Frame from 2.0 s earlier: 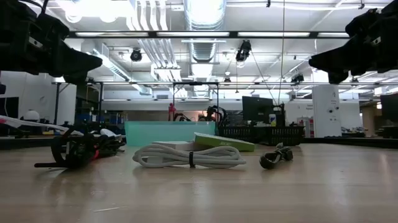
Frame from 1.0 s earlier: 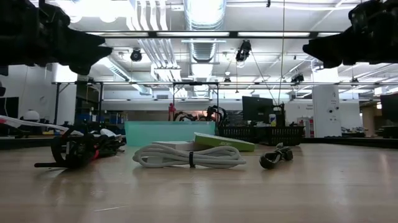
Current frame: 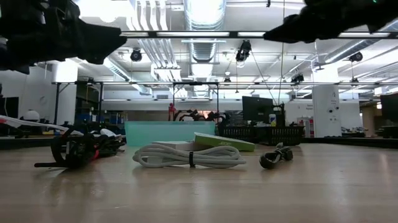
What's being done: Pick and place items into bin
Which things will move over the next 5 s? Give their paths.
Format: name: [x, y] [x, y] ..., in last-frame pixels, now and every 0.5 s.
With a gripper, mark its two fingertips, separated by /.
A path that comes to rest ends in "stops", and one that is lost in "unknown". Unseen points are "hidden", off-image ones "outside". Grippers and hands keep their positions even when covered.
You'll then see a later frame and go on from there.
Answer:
green flat box: [225, 142] [225, 142] [225, 142] [225, 142] [225, 142] [226, 142] [230, 141] [224, 119] [223, 99] [244, 105] [265, 112]
robot's right gripper: [266, 37]/[261, 39] [242, 60]/[239, 58] [219, 106]/[217, 99] [209, 135]/[208, 124] [214, 151]/[212, 137] [216, 148]/[214, 137] [221, 141]/[221, 140] [217, 115]/[217, 115] [211, 90]/[211, 90] [236, 94]/[236, 94] [256, 105]/[256, 105]

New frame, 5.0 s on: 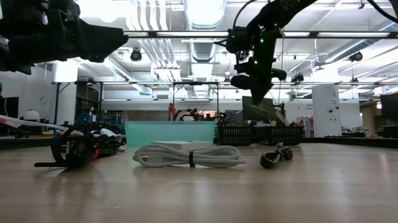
green flat box: [265, 112] [270, 115] [277, 113] [277, 118] [277, 118] hidden hidden hidden hidden hidden hidden
robot's right gripper: [256, 105]/[256, 105] [259, 109]/[259, 109] [265, 103]/[265, 103] [267, 110]/[267, 110] [267, 110]/[268, 110] [261, 109]/[267, 109] [235, 101]/[239, 102] [213, 91]/[213, 91] [199, 100]/[194, 97] [198, 136]/[191, 132] [195, 146]/[188, 142]

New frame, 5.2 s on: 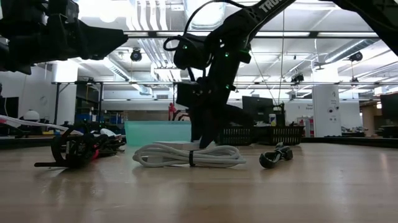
white flat box: [184, 146] [202, 142] [215, 112] [231, 83] [251, 97] [270, 111] [278, 122] hidden hidden hidden hidden
robot's right gripper: [201, 149]/[195, 145] [211, 149]/[211, 149] [199, 94]/[199, 94] [225, 81]/[225, 81] [251, 98]/[251, 98] [260, 113]/[261, 113] [264, 124]/[264, 124] [263, 124]/[267, 124] [260, 111]/[266, 111] [273, 66]/[274, 69] [333, 13]/[324, 26]

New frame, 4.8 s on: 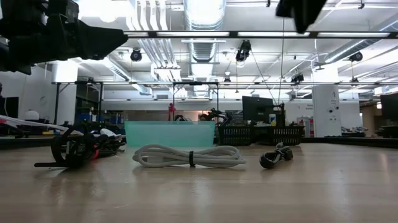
small black adapter: hidden hidden hidden hidden hidden hidden hidden hidden hidden [340, 40] [298, 10]
robot's right gripper: [306, 30]/[300, 38] outside outside outside outside outside outside outside outside [340, 28]/[339, 44] outside

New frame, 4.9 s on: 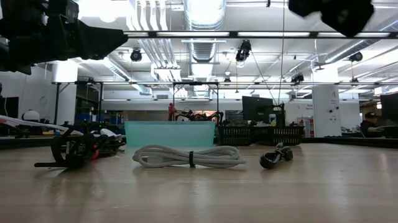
small black adapter: [305, 3] [273, 38] [242, 72] [235, 100] [234, 122] [238, 125] hidden hidden hidden hidden hidden
robot's right gripper: outside/[311, 9] outside [243, 71]/[245, 74] [232, 98]/[238, 100] [230, 119]/[237, 119] [234, 122]/[240, 123] [236, 121]/[242, 121] [235, 121]/[244, 121] [213, 82]/[217, 84] [241, 47]/[239, 54] [280, 34]/[275, 40]

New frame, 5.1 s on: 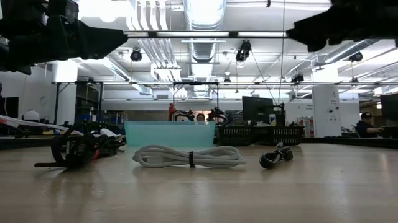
robot's left gripper: [129, 37]/[124, 34] [149, 39]/[142, 32] [172, 32]/[163, 16] [146, 28]/outside [84, 46]/[100, 10] outside outside outside outside outside outside
robot's right gripper: [290, 29]/[283, 36] [302, 39]/[294, 45] [300, 40]/[294, 46] [301, 51]/[294, 57] [301, 54]/[294, 59] [301, 53]/[294, 57] [301, 54]/[294, 57] stops

